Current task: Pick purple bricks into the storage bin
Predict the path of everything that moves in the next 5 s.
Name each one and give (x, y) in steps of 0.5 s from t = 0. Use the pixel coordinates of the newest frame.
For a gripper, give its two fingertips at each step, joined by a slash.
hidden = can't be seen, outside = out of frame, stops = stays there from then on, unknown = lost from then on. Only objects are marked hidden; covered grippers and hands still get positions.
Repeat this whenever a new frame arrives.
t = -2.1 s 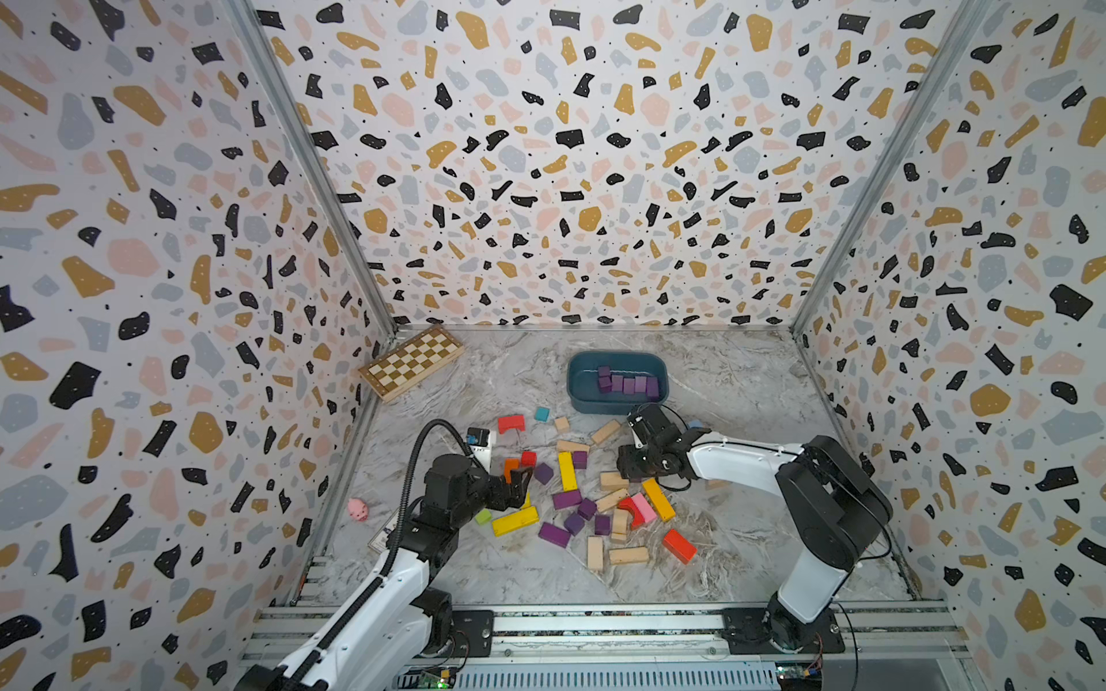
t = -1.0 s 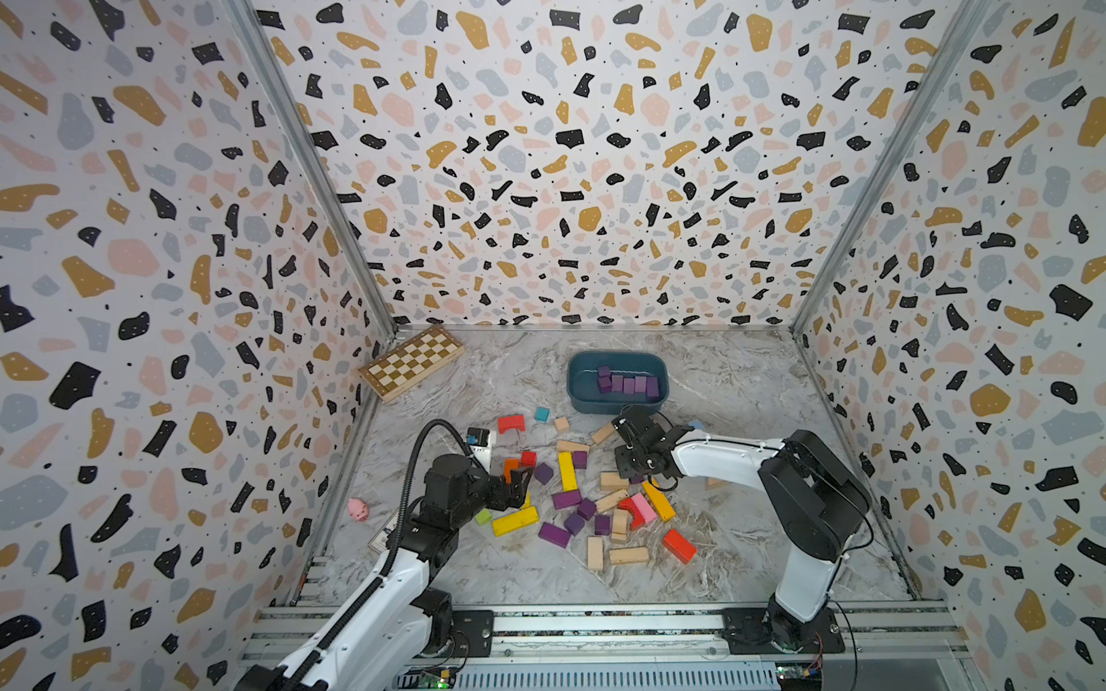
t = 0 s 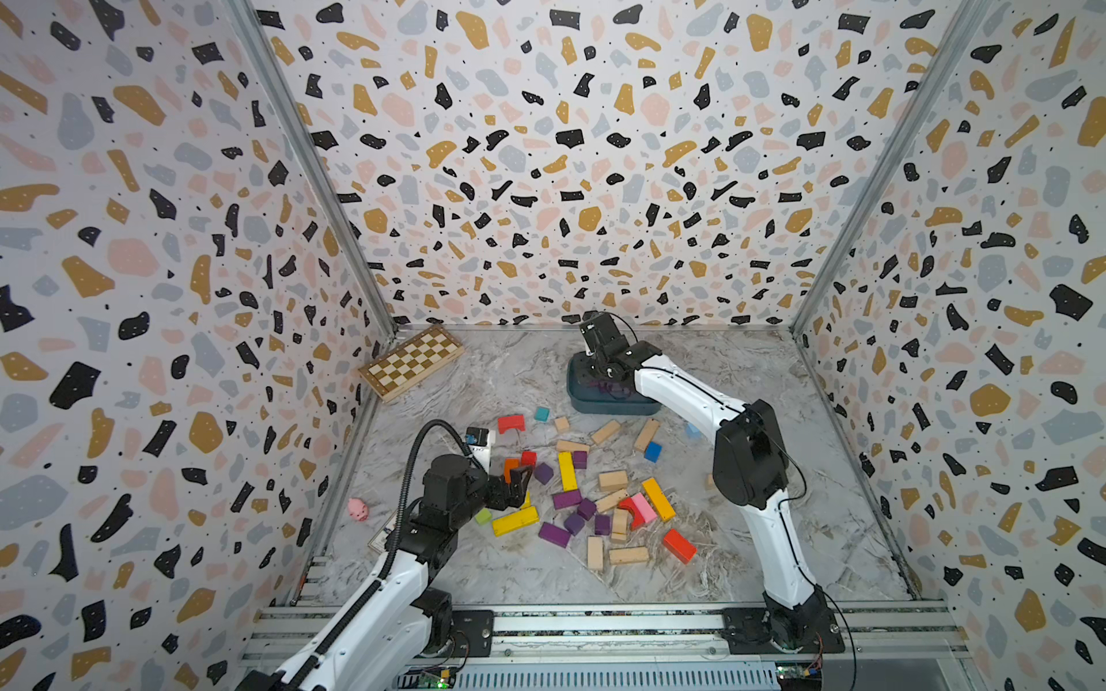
robot's left gripper: (491, 463)/(531, 470) (491, 463)/(531, 470) (491, 464)/(531, 470) (491, 465)/(531, 471) (492, 465)/(531, 471) (492, 466)/(531, 472) (492, 466)/(531, 472) (495, 465)/(535, 471) (529, 474)/(568, 494) (541, 480)/(580, 502) (546, 492)/(584, 514)
robot's right gripper: (579, 366)/(591, 364) (580, 370)/(592, 369) (582, 369)/(593, 368) (583, 368)/(594, 368) (580, 365)/(596, 364) (571, 362)/(603, 354) (591, 428)/(628, 410) (622, 465)/(660, 447) (660, 466)/(700, 457) (669, 464)/(709, 457) (672, 465)/(709, 458)

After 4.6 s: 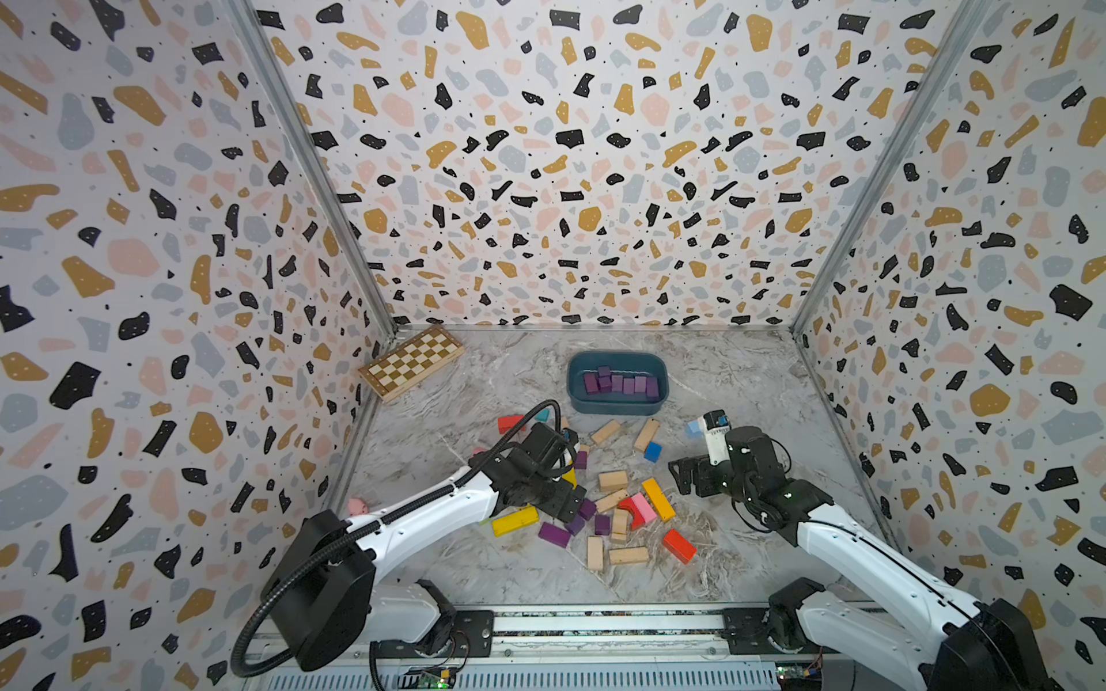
robot's left gripper: (543, 483)/(581, 505) (545, 493)/(582, 514) (544, 488)/(577, 507) (544, 492)/(574, 510) (551, 490)/(577, 506) (559, 485)/(580, 498) (564, 489)/(576, 497) (561, 488)/(570, 494) (585, 409)/(596, 415) (590, 371)/(600, 375) (589, 375)/(599, 377)

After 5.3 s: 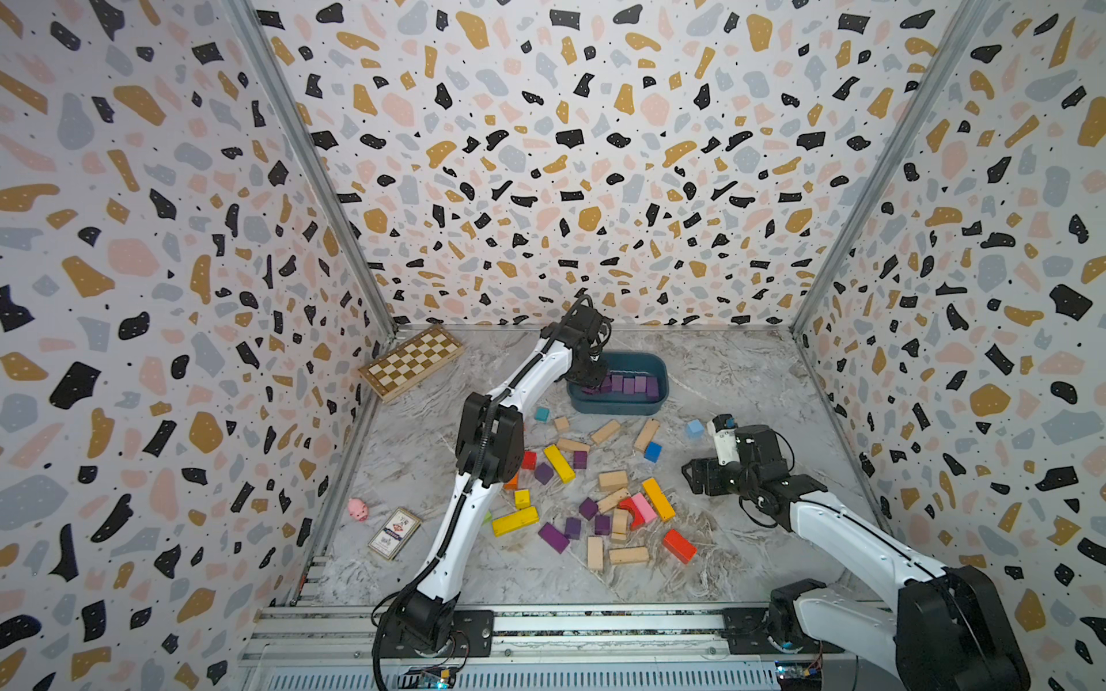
robot's left gripper: (592, 380)/(601, 383) (590, 381)/(599, 383) (588, 374)/(597, 376) (591, 373)/(600, 375) (586, 371)/(605, 374) (581, 356)/(607, 362) (559, 396)/(592, 409) (558, 443)/(592, 456) (569, 455)/(598, 466) (576, 459)/(598, 467) (581, 460)/(592, 464)

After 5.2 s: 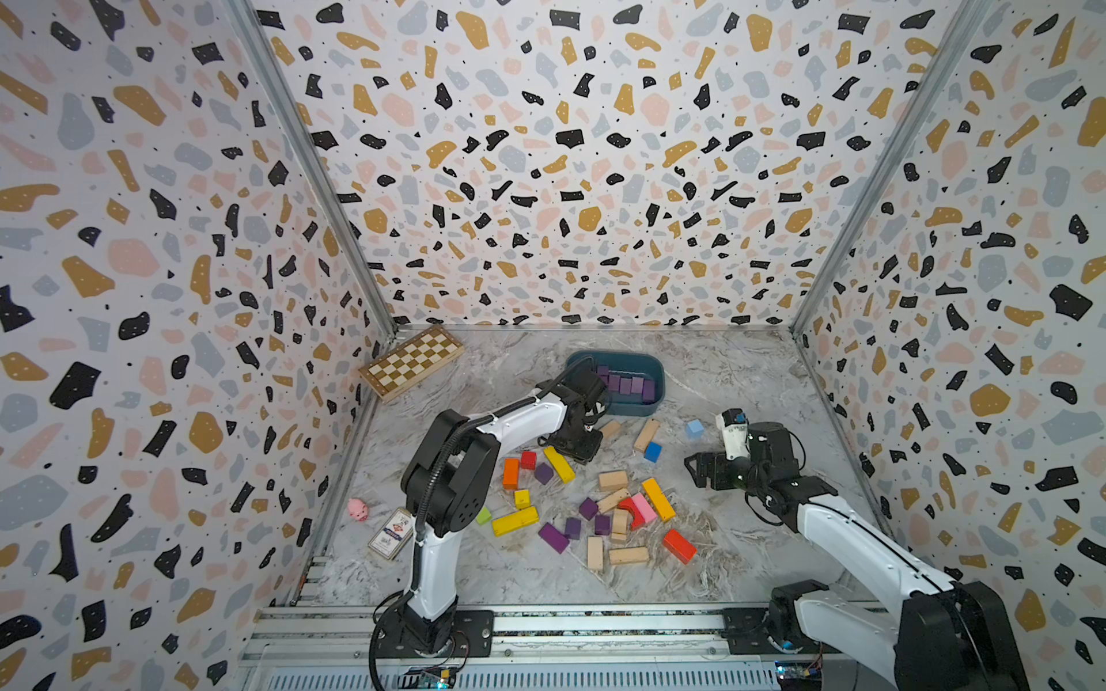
robot's left gripper: (580, 455)/(591, 459) (594, 394)/(606, 399) (587, 390)/(597, 394) (587, 387)/(597, 391) (583, 392)/(594, 396) (583, 396)/(593, 399) (583, 390)/(593, 393) (578, 388)/(596, 393) (570, 367)/(601, 379) (545, 390)/(578, 404) (531, 455)/(561, 471)

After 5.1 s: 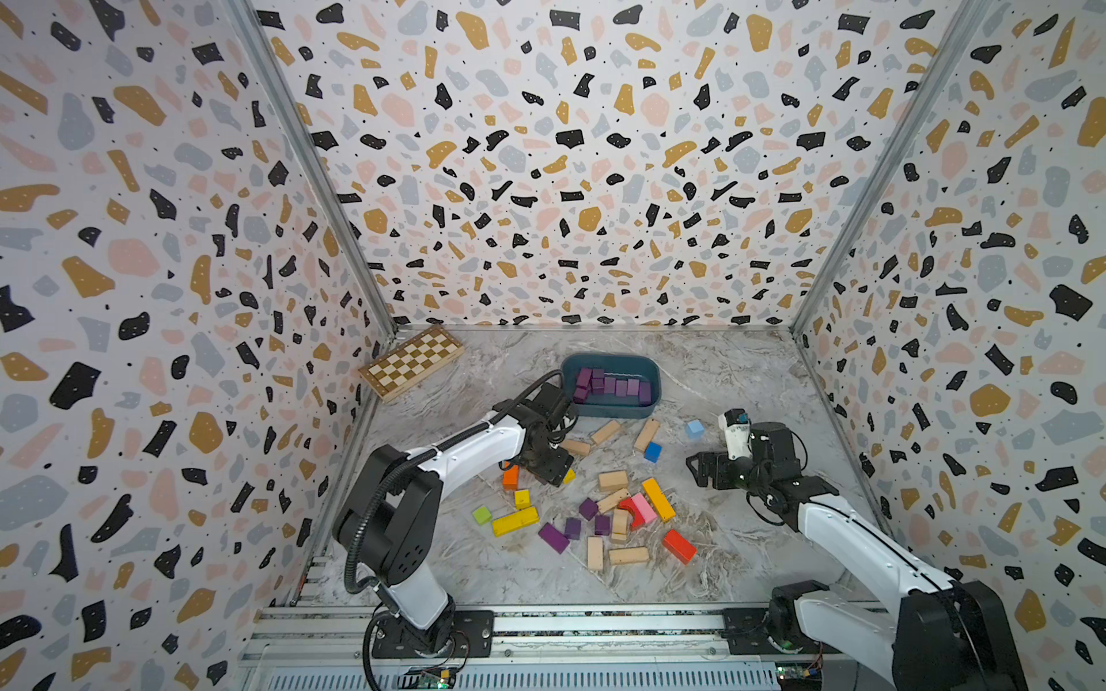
robot's left gripper: (532, 460)/(561, 476) (538, 470)/(562, 482) (541, 473)/(557, 481) (542, 474)/(553, 479) (557, 425)/(568, 430) (591, 387)/(601, 392) (602, 398)/(612, 403) (596, 397)/(606, 401) (589, 398)/(599, 401) stops

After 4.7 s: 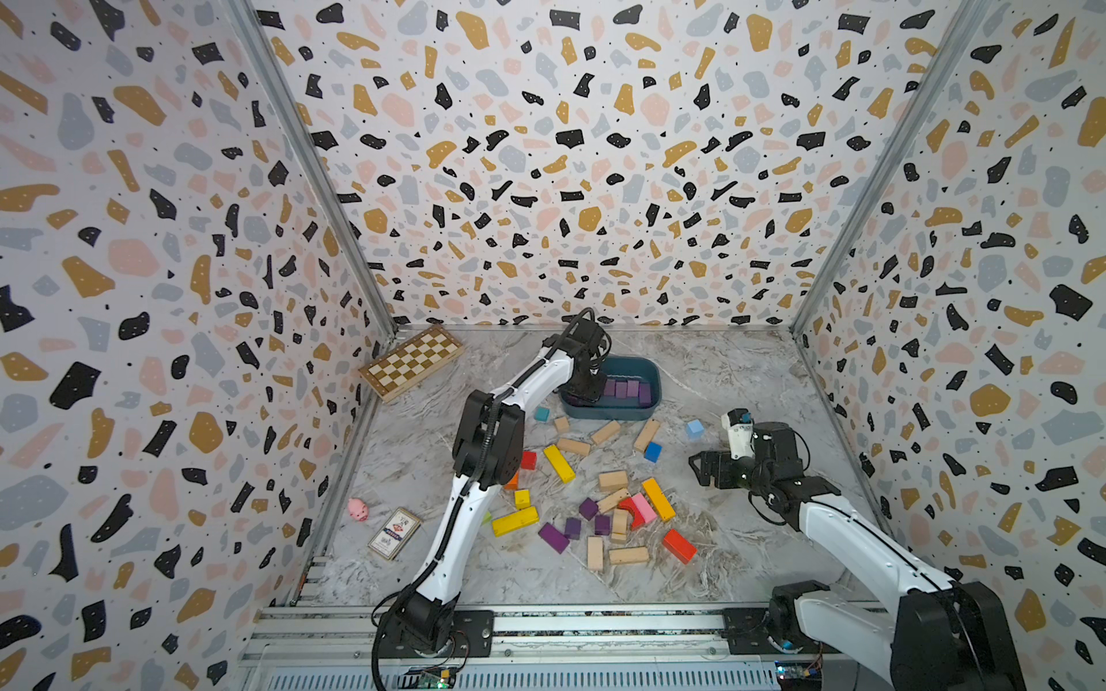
robot's left gripper: (588, 393)/(601, 398) (583, 389)/(608, 397) (578, 354)/(612, 366) (557, 413)/(589, 430) (554, 485)/(583, 506) (568, 493)/(592, 510) (572, 495)/(593, 510) (581, 496)/(593, 505) (585, 493)/(595, 500) (600, 457)/(610, 465) (615, 396)/(625, 402)

